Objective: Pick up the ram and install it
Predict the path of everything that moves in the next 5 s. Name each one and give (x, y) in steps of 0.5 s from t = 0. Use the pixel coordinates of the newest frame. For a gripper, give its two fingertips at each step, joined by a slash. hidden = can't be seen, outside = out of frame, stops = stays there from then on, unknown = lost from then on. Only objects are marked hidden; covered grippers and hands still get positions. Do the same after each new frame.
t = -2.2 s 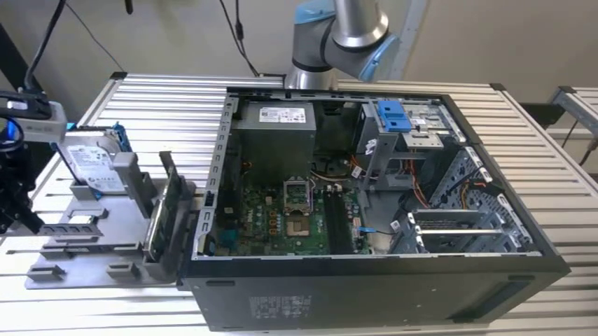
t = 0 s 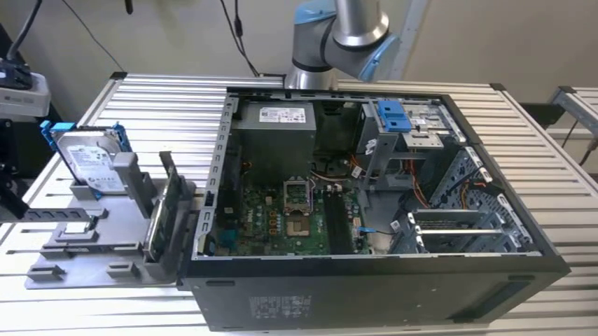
RAM stick: (38, 216) (34, 211) (29, 207) (24, 202) (19, 198) (14, 193) (8, 188) (4, 182) (0, 178) (0, 174) (0, 171)
gripper: (19, 219)/(17, 222) (16, 215)/(14, 219) (11, 211)/(9, 214) (6, 206)/(4, 209) (1, 202)/outside outside outside outside outside outside outside

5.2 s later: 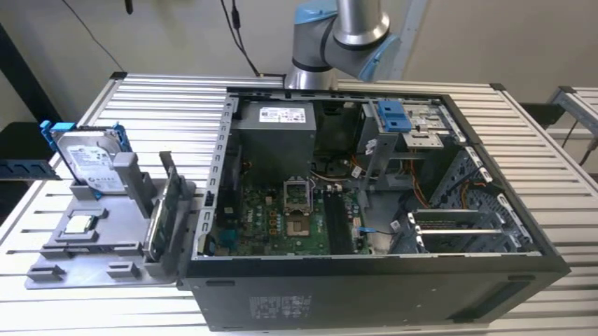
RAM stick: (0, 170) (0, 170) (0, 170) (1, 170) (3, 170) (13, 170) (24, 170) (35, 170) (47, 170) (60, 170) (72, 170)
gripper: outside outside outside outside outside outside (4, 172)/(1, 175) (16, 172)/(13, 175) (29, 172)/(26, 175) (42, 171)/(40, 175) (56, 171)/(54, 175)

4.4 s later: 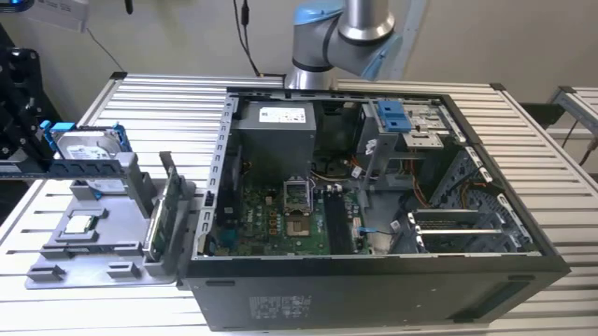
RAM stick: (58, 170) (69, 170) (82, 170) (95, 170) (110, 170) (125, 170) (140, 170) (154, 170) (169, 170) (184, 170) (200, 170)
gripper: (40, 171)/(38, 175) (53, 171)/(51, 175) (67, 171)/(66, 174) (81, 171)/(79, 174) (96, 171)/(94, 174) (112, 171)/(111, 174) (128, 170)/(127, 174) (144, 170)/(143, 173) (159, 170)/(158, 173) (175, 170)/(174, 173) (191, 170)/(190, 173)

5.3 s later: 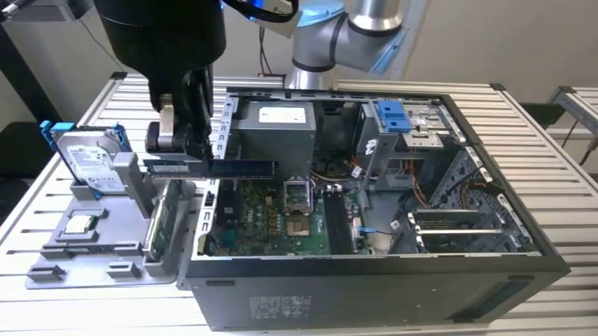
RAM stick: (210, 170) (227, 170) (243, 169) (259, 169) (274, 169) (287, 169) (301, 169) (314, 169) (328, 169) (341, 169) (354, 169)
gripper: (201, 170)/(200, 173) (217, 169)/(216, 172) (232, 169)/(232, 172) (248, 169)/(247, 172) (263, 169)/(263, 172) (277, 169)/(277, 172) (291, 168)/(291, 171) (305, 168)/(305, 171) (318, 168)/(319, 171) (331, 168)/(332, 171) (343, 168)/(344, 171)

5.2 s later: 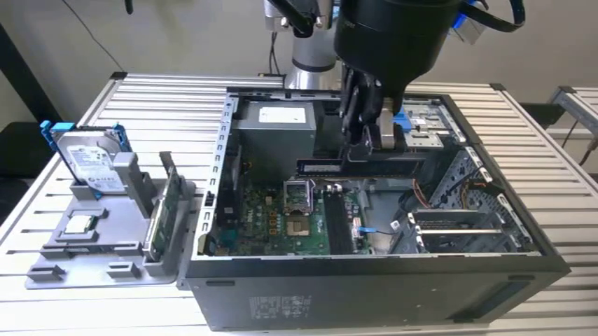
RAM stick: (360, 169) (372, 169) (382, 169) (391, 169) (397, 169) (397, 169) (397, 169) (396, 167) (392, 161) (389, 156) (386, 151)
gripper: (347, 168)/(348, 171) (358, 168)/(359, 171) (368, 168)/(369, 171) (378, 167)/(379, 170) (384, 167)/(385, 170) (384, 167)/(385, 170) (384, 167)/(385, 170) (384, 167)/(385, 170) (383, 163)/(384, 166) (381, 158)/(382, 160) (378, 151)/(379, 154)

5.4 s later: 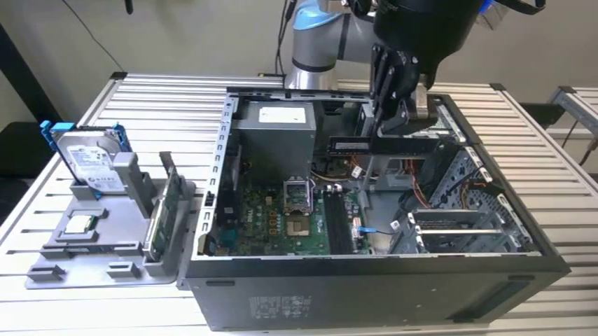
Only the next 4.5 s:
RAM stick: (383, 147) (381, 141) (378, 136) (375, 130) (373, 124) (371, 121) stops
gripper: (377, 146)/(377, 149) (374, 140)/(375, 142) (370, 134)/(371, 137) (367, 128)/(368, 131) (364, 123)/(365, 125) (363, 119)/(363, 121) stops

